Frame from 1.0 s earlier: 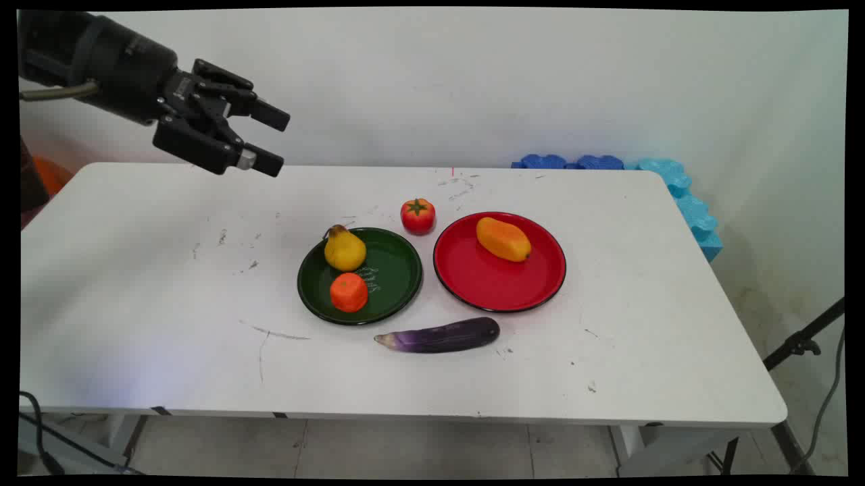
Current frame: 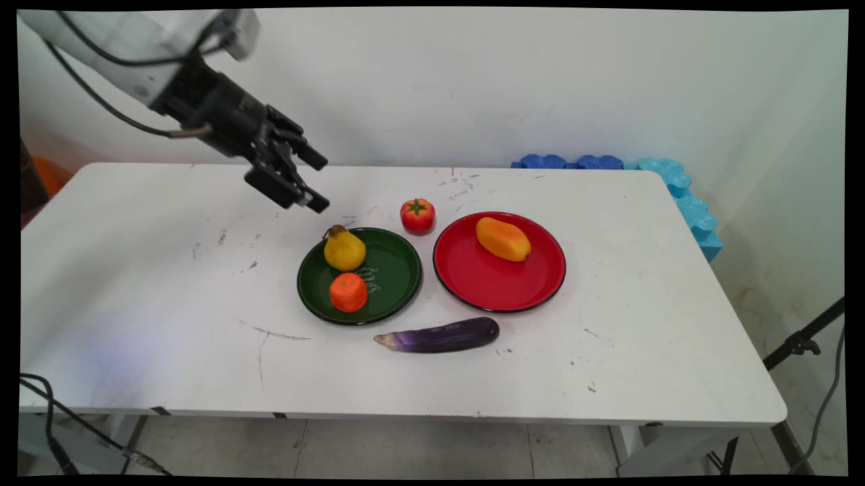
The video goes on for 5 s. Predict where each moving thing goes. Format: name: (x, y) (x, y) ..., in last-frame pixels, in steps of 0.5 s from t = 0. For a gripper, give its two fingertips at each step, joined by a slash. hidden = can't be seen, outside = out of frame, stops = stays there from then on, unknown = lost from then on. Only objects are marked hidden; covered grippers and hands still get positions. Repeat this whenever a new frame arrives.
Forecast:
orange fruit: (349, 292) (349, 292) (349, 292) (349, 292) (350, 293) (357, 292) (368, 275) (389, 279) (418, 309) (438, 340) (446, 354)
black robot gripper: (324, 208)/(323, 165) (312, 251)/(327, 214) (330, 288)/(338, 244) (343, 306)/(353, 264) (353, 306)/(361, 275) (362, 304)/(368, 275) (373, 288)/(378, 257) (397, 292)/(399, 260) (426, 324)/(427, 291) (447, 355)/(449, 322) (454, 370)/(455, 337)

